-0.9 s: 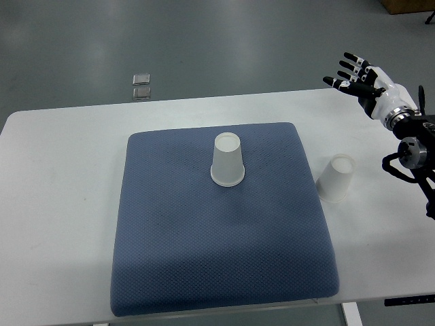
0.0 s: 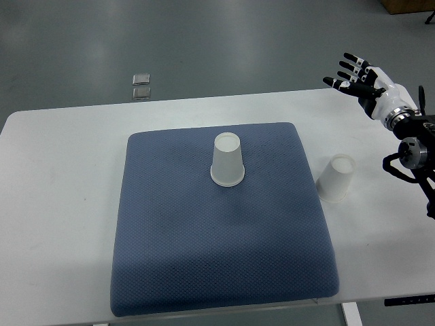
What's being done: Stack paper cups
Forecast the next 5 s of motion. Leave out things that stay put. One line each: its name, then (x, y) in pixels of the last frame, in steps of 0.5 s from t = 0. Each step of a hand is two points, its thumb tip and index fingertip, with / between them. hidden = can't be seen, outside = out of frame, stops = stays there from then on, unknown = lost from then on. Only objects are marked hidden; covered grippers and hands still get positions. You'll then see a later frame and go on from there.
white paper cup: (336, 179) (336, 179) (336, 179) (336, 179) (336, 179) (336, 179) (336, 179) (336, 174) (336, 152) (299, 110) (235, 122)
white and black robot hand: (324, 79)/(345, 54) (332, 72)/(353, 43) (339, 77)/(353, 43) (340, 133)/(323, 86) (350, 176)/(317, 134) (355, 183)/(322, 145) (353, 183)/(324, 151) (349, 178)/(323, 156) (348, 154)/(327, 134) (314, 110)/(289, 89) (252, 120)/(221, 102)

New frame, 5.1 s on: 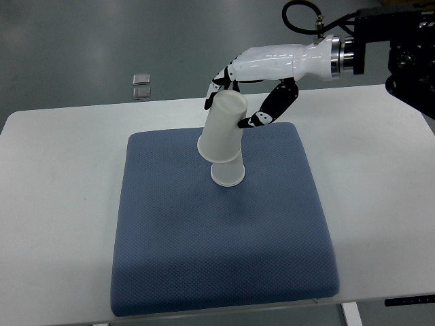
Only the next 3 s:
white paper cup: (222, 128) (221, 129) (223, 124) (227, 130) (227, 150) (227, 156) (227, 157)
white and black robot hand: (239, 125)/(206, 108) (232, 127)/(203, 113) (232, 122)/(204, 107) (235, 129)/(208, 115) (243, 140)/(200, 111) (256, 131)/(223, 87) (271, 120)/(270, 77)

